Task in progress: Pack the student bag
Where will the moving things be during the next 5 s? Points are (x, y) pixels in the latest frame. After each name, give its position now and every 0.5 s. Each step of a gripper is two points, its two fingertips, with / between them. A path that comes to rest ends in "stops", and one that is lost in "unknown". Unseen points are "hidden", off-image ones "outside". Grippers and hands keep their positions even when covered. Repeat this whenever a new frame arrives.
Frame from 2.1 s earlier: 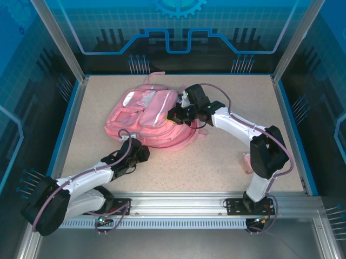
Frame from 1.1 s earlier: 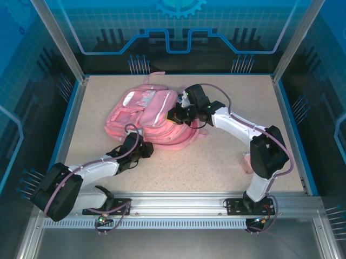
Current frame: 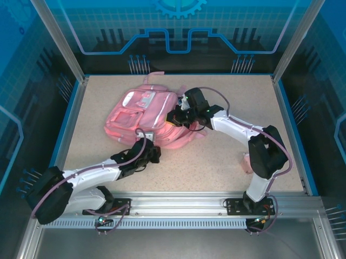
robot's left gripper: (159, 150)/(159, 150) (175, 146)/(179, 146) (152, 144)/(164, 139) (143, 149)/(155, 141) (143, 151)/(154, 142) (144, 157)/(152, 147) (144, 156)/(150, 146) (146, 148)/(148, 146) (146, 148)/(146, 148) (146, 145)/(146, 145) (132, 139)/(137, 136)
robot's right gripper: (165, 121)/(166, 121) (170, 124)/(173, 126) (187, 133)/(197, 133) (172, 154)/(181, 150) (171, 152)/(176, 150) (171, 150)/(171, 149) (161, 150)/(161, 150) (162, 150)/(162, 150) (183, 139)/(184, 139) (186, 141)/(186, 141) (164, 156)/(164, 156)

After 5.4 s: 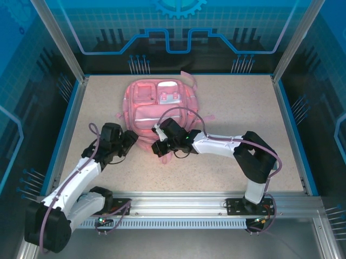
pink backpack: (161, 115) (161, 115) (159, 117) (157, 117) (155, 118) (154, 118) (153, 119) (153, 119) (153, 119) (152, 124) (151, 127)
robot's left gripper: (130, 145)/(136, 137) (140, 142)/(143, 137) (140, 142)/(140, 142) (138, 143)/(138, 143) (135, 145)/(135, 144) (130, 142)/(138, 136) (144, 128)/(160, 130) (157, 130)/(166, 137) (158, 129)/(161, 133) (156, 124)/(156, 124) (154, 127)/(155, 127)
robot's right gripper: (153, 149)/(153, 149) (153, 150)/(154, 150) (173, 146)/(173, 146) (193, 133)/(194, 133) (193, 125)/(194, 125) (197, 117)/(208, 115) (199, 120)/(214, 119) (199, 121)/(214, 121) (199, 121)/(214, 121) (191, 121)/(203, 120) (181, 121)/(187, 119)

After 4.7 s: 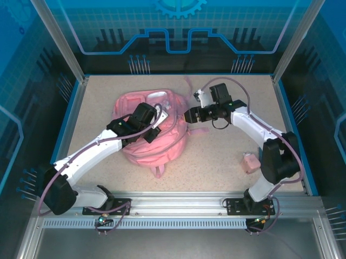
robot's left gripper: (154, 127)/(154, 127) (155, 126)/(155, 127) (155, 127)/(155, 127) (156, 126)/(156, 127) (163, 124)/(163, 124) (166, 124)/(166, 124) (165, 126)/(165, 126) (161, 125)/(166, 127) (151, 139)/(160, 137) (149, 147)/(156, 144) (152, 146)/(158, 143)
robot's right gripper: (184, 118)/(193, 116) (178, 123)/(183, 121) (179, 124)/(180, 123) (184, 126)/(184, 126) (178, 138)/(178, 138) (173, 143)/(173, 143) (183, 127)/(192, 130) (167, 117)/(175, 126) (160, 124)/(164, 128) (155, 127)/(157, 128) (155, 127)/(157, 128)

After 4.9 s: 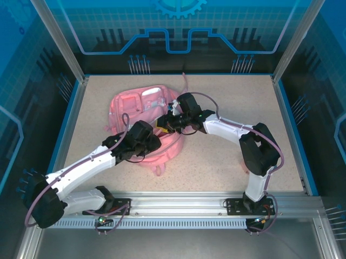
pink backpack: (148, 125) (148, 125) (159, 122) (163, 120) stops
robot's left gripper: (152, 146)/(158, 143) (151, 147)/(152, 147) (140, 148)/(140, 148) (130, 147)/(131, 147) (142, 148)/(148, 146) (146, 147)/(151, 145) (146, 146)/(146, 146) (137, 144)/(139, 144) (126, 140)/(141, 135) (124, 139)/(143, 134) (125, 138)/(144, 134)
robot's right gripper: (155, 127)/(157, 128) (156, 128)/(158, 129) (171, 123)/(173, 124) (172, 123)/(174, 124) (172, 122)/(173, 123) (171, 121)/(173, 122) (172, 120)/(173, 122) (174, 122)/(176, 123) (198, 127)/(214, 131) (239, 137)/(258, 146) (239, 151)/(256, 162)

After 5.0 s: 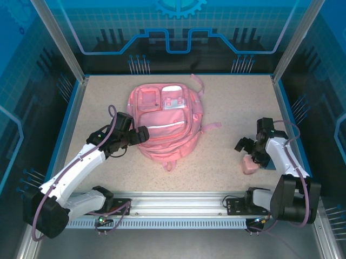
small pink pencil sharpener: (250, 164) (245, 164) (239, 164) (230, 157) (224, 152) (221, 152) (218, 153) (215, 148) (205, 135) (180, 130) hidden
robot's left gripper: (125, 138)/(144, 134) (126, 137)/(145, 132) (127, 138)/(146, 133) (143, 130)/(162, 133) (157, 126)/(170, 133) (162, 131)/(169, 138) (162, 131)/(169, 139) (166, 133)/(168, 136) (167, 111)/(167, 111) (169, 105)/(169, 105) (169, 103)/(169, 103)
robot's right gripper: (239, 151)/(256, 162) (235, 157)/(249, 165) (236, 160)/(246, 164) (224, 148)/(234, 152) (219, 145)/(228, 149) (217, 145)/(226, 149) (215, 146)/(223, 150) (212, 143)/(220, 147) (205, 128)/(212, 132) (179, 124)/(185, 128) (162, 123)/(169, 128)

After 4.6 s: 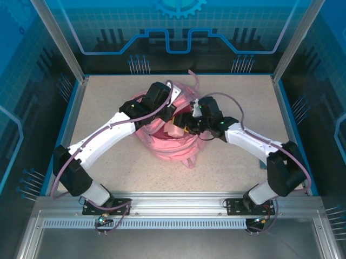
robot's left gripper: (169, 105)/(169, 105) (169, 103)/(169, 103) (170, 104)/(170, 104) (184, 105)/(184, 105) (190, 104)/(190, 104) (190, 103)/(190, 103) (188, 103)/(190, 103) (154, 101)/(168, 97) (151, 137)/(160, 128) (162, 136)/(165, 130) (163, 134)/(163, 134)
robot's right gripper: (173, 123)/(179, 127) (161, 122)/(169, 128) (176, 120)/(183, 126) (193, 136)/(203, 138) (184, 151)/(193, 146) (173, 144)/(179, 139) (178, 140)/(179, 140) (179, 141)/(179, 141) (179, 143)/(179, 143) (178, 144)/(179, 144) (186, 145)/(186, 145)

